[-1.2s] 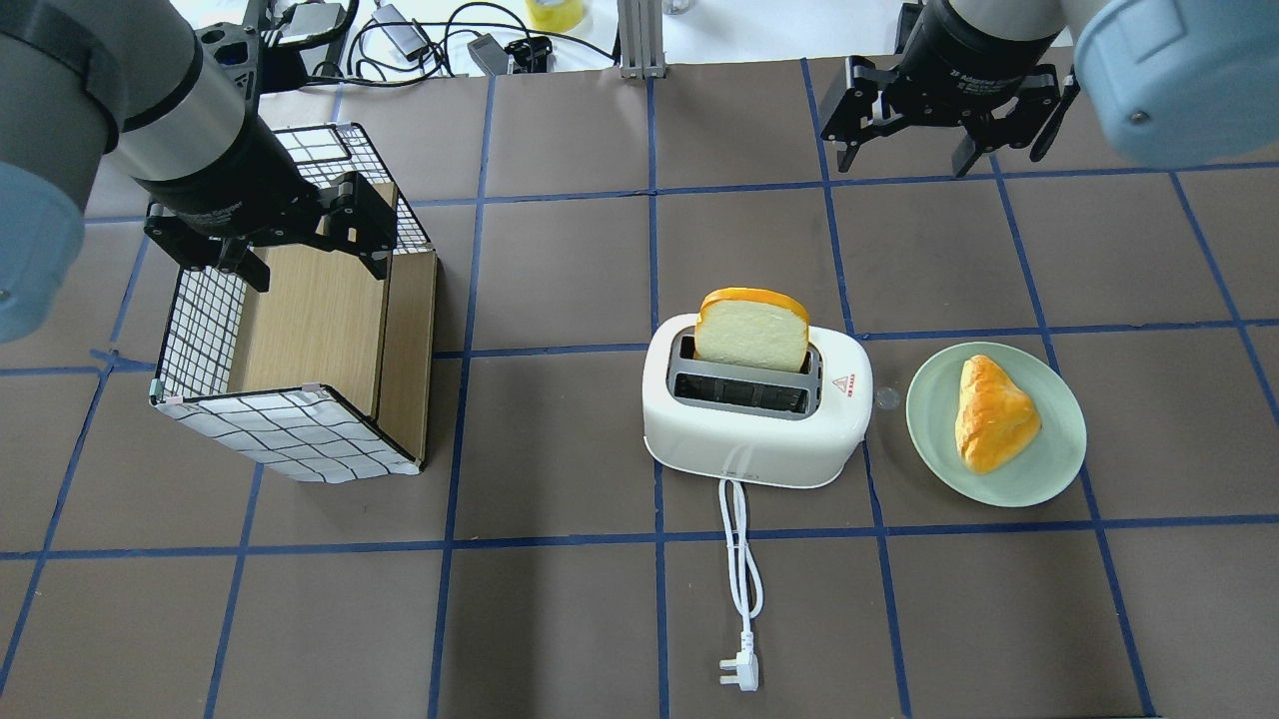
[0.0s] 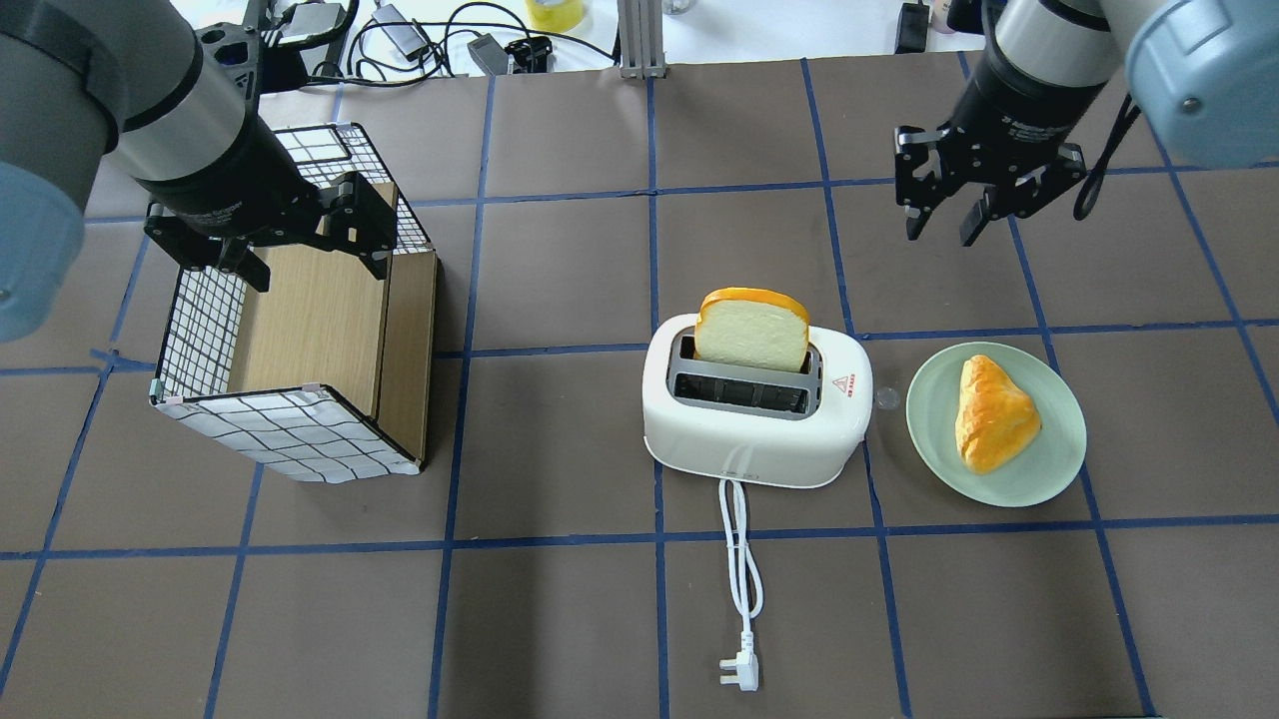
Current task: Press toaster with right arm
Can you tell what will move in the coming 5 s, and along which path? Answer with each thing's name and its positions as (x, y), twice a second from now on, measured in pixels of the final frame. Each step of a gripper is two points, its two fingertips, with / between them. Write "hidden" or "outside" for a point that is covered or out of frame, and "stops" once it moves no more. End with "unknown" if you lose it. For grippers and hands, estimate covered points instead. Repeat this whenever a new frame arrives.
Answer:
robot's right gripper: (921, 247)/(964, 252) (922, 327)/(922, 327) (908, 377)/(908, 377) (895, 388)/(895, 388) (891, 389)/(891, 390) (889, 390)/(889, 390) (887, 391)/(888, 391) (882, 401)/(882, 401) (879, 405)/(879, 405) (878, 407)/(878, 407) (890, 389)/(891, 390)

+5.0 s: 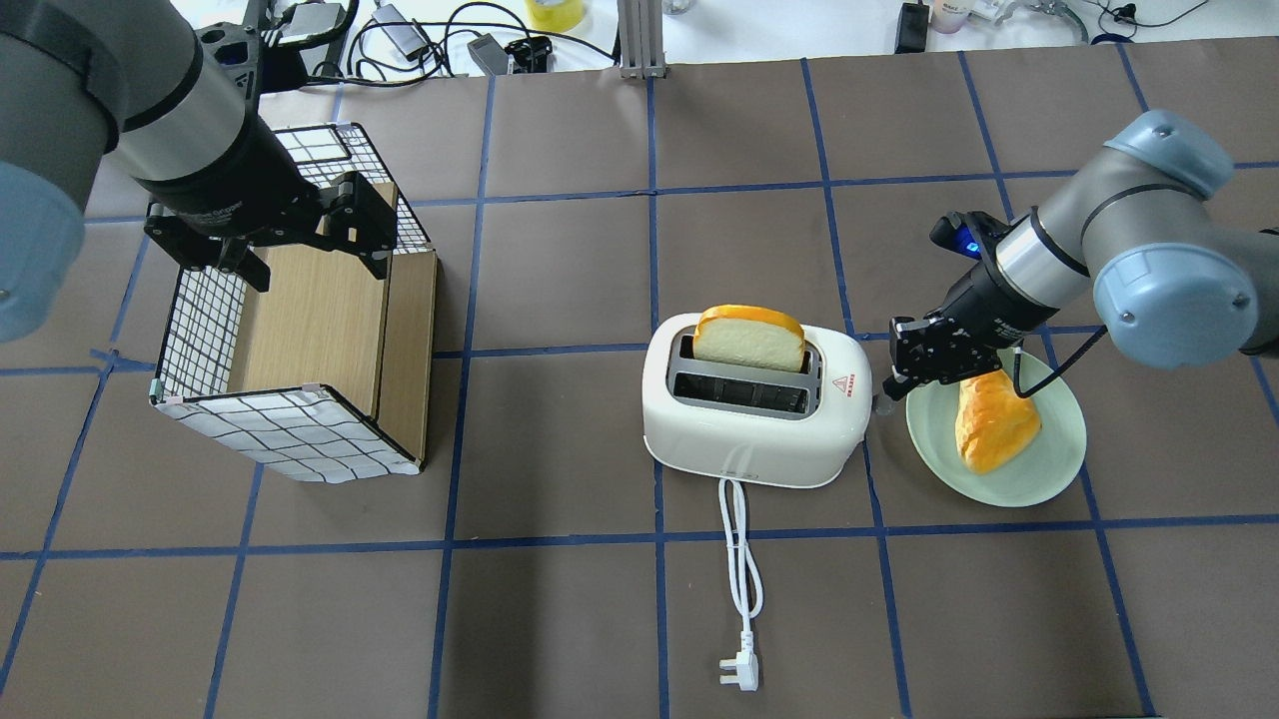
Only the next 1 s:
robot's right gripper: (888, 394)/(888, 394) (937, 324)/(937, 324) (965, 223)/(983, 227)

